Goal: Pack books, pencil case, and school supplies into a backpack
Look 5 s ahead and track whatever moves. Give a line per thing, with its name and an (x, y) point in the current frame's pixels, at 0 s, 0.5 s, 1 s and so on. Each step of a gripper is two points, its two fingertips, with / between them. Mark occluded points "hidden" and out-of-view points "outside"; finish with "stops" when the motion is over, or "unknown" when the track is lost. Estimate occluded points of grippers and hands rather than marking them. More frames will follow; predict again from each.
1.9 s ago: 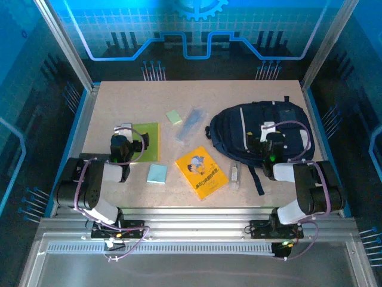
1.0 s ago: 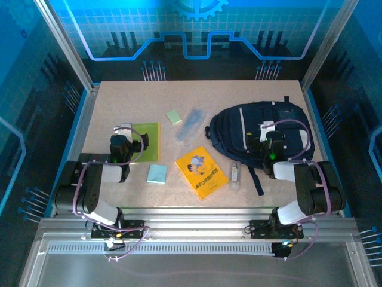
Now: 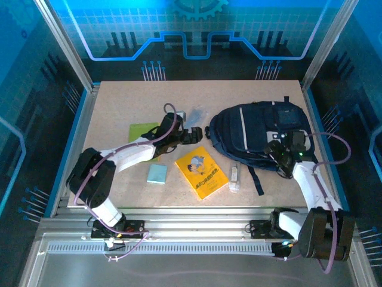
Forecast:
navy backpack: (261, 136) (262, 136) (258, 126) (247, 121) (244, 118) (245, 117) (246, 117) (245, 115) (244, 112) stops
blue ruler set in clear sleeve: (191, 125) (191, 125) (189, 125) (185, 125) stops
left gripper: (202, 133)/(198, 139) (209, 133)/(208, 138) (217, 134)/(215, 137) (234, 136)/(232, 140) (249, 143)/(247, 147) (252, 136)/(249, 141) (245, 135)/(243, 140) (236, 135)/(233, 140) (231, 130)/(229, 134) (239, 121)/(238, 126) (242, 130)/(240, 135)
right gripper: (266, 147)/(270, 155) (272, 155)/(278, 172) (271, 142)/(274, 151) (260, 126)/(264, 135) (258, 119)/(261, 128) (257, 118)/(260, 127) (259, 118)/(262, 128) (261, 116)/(265, 127) (261, 108)/(268, 124) (263, 101)/(274, 124) (258, 117)/(261, 129)

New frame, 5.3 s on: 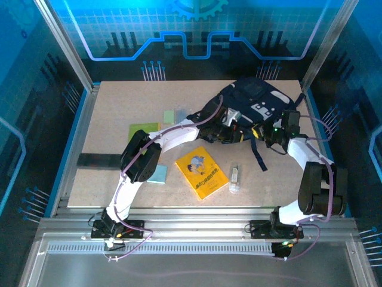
navy backpack: (245, 111) (245, 110) (244, 110) (237, 112) (238, 112) (237, 111) (239, 111) (244, 111) (250, 111) stops
left gripper: (243, 135)/(241, 140) (232, 136)/(230, 140) (223, 135)/(221, 140) (240, 136)/(238, 140) (244, 135)/(242, 140) (236, 138)/(234, 144) (220, 130)/(218, 135) (230, 127)/(228, 131) (247, 128)/(245, 132) (244, 133)/(242, 138) (231, 128)/(230, 132)
right gripper: (255, 126)/(254, 132) (258, 121)/(257, 127) (262, 114)/(261, 119) (260, 108)/(270, 126) (254, 125)/(260, 140) (253, 133)/(252, 138) (260, 130)/(260, 135) (266, 122)/(270, 133) (266, 122)/(275, 139) (265, 130)/(268, 140) (260, 134)/(262, 141)

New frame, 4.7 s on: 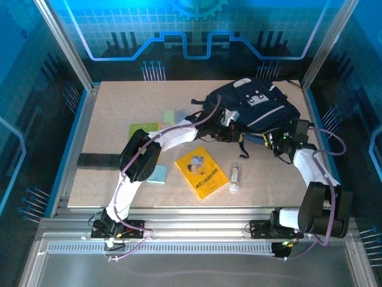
navy backpack: (251, 111) (251, 111) (247, 115) stops
yellow book: (202, 173) (202, 173) (202, 173) (202, 173) (202, 173) (201, 173) (199, 172) (202, 166) (206, 154) (212, 150) (217, 150)
left gripper: (242, 136)/(241, 140) (224, 122)/(222, 126) (210, 113)/(210, 117) (202, 126)/(199, 132) (196, 155)/(189, 162) (194, 169)/(184, 177) (194, 170)/(184, 178) (193, 162)/(185, 170) (193, 148)/(186, 157) (197, 143)/(192, 151) (205, 142)/(201, 148)
right gripper: (264, 134)/(266, 141) (257, 134)/(259, 140) (241, 133)/(249, 143) (225, 141)/(235, 152) (212, 156)/(218, 163) (206, 165)/(210, 170) (205, 164)/(208, 170) (207, 156)/(211, 161) (213, 143)/(216, 148) (221, 137)/(223, 143) (231, 136)/(232, 143)

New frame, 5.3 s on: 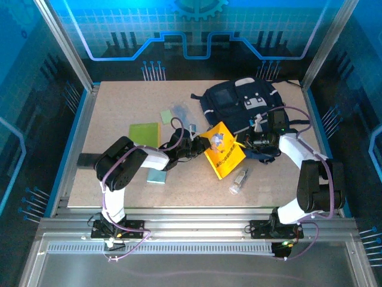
navy backpack: (245, 117) (245, 117) (245, 117) (245, 117) (245, 117) (245, 117) (245, 117) (243, 117) (237, 115) (233, 114) (233, 114)
yellow book: (221, 150) (207, 129) (199, 110) (200, 109) (223, 106) (247, 112) (270, 119) (287, 123) (296, 123) (299, 124) (281, 126)
left gripper: (209, 142)/(207, 147) (196, 120)/(193, 125) (188, 103)/(186, 108) (189, 103)/(186, 108) (197, 103)/(194, 111) (217, 116)/(214, 124) (240, 132)/(236, 138) (250, 138)/(246, 143) (240, 129)/(237, 134) (233, 120)/(231, 124) (234, 110)/(232, 114)
right gripper: (236, 136)/(237, 143) (227, 128)/(240, 142) (211, 126)/(220, 143) (206, 118)/(210, 133) (230, 116)/(234, 124) (253, 121)/(256, 128) (274, 127)/(277, 135) (289, 132)/(292, 139) (296, 132)/(298, 139) (298, 132)/(300, 140) (282, 134)/(285, 141)

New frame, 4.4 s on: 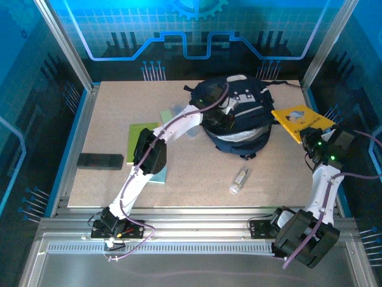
yellow book: (303, 123) (284, 125) (266, 125) (247, 116) (238, 111) (242, 116) (243, 121) hidden hidden hidden hidden
left gripper: (233, 122)/(230, 126) (234, 112)/(231, 116) (235, 103)/(232, 108) (235, 103)/(232, 108) (235, 103)/(232, 107) (236, 102)/(233, 106) (236, 109)/(234, 114) (228, 113)/(225, 120) (193, 118)/(188, 126) (145, 127)/(138, 135) (145, 133)/(137, 143)
right gripper: (301, 132)/(303, 139) (285, 133)/(288, 141) (268, 133)/(271, 140) (245, 125)/(248, 132) (240, 121)/(242, 128) (249, 119)/(255, 132) (259, 120)/(269, 132) (248, 119)/(257, 129) (217, 125)/(223, 133) (182, 135)/(185, 141) (180, 136)/(183, 142)

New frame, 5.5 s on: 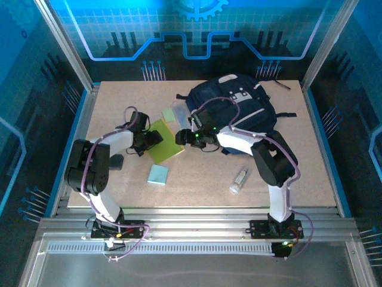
green notebook: (160, 141) (162, 141) (161, 141) (158, 141) (156, 141) (155, 140) (154, 141) (152, 142) (153, 138) (155, 139) (159, 139)
left gripper: (161, 136)/(152, 146) (163, 140)/(152, 152) (159, 143)/(150, 153) (157, 144)/(148, 154) (156, 145)/(147, 154) (156, 145)/(147, 154) (156, 145)/(147, 154) (155, 145)/(147, 154) (156, 145)/(147, 154) (156, 145)/(147, 154) (163, 137)/(152, 147)
right gripper: (176, 137)/(179, 143) (175, 137)/(179, 143) (174, 138)/(177, 144) (172, 137)/(176, 144) (171, 135)/(176, 141) (170, 134)/(174, 140) (165, 138)/(169, 144) (158, 143)/(162, 150) (161, 138)/(165, 144) (168, 139)/(172, 145) (176, 138)/(179, 143)

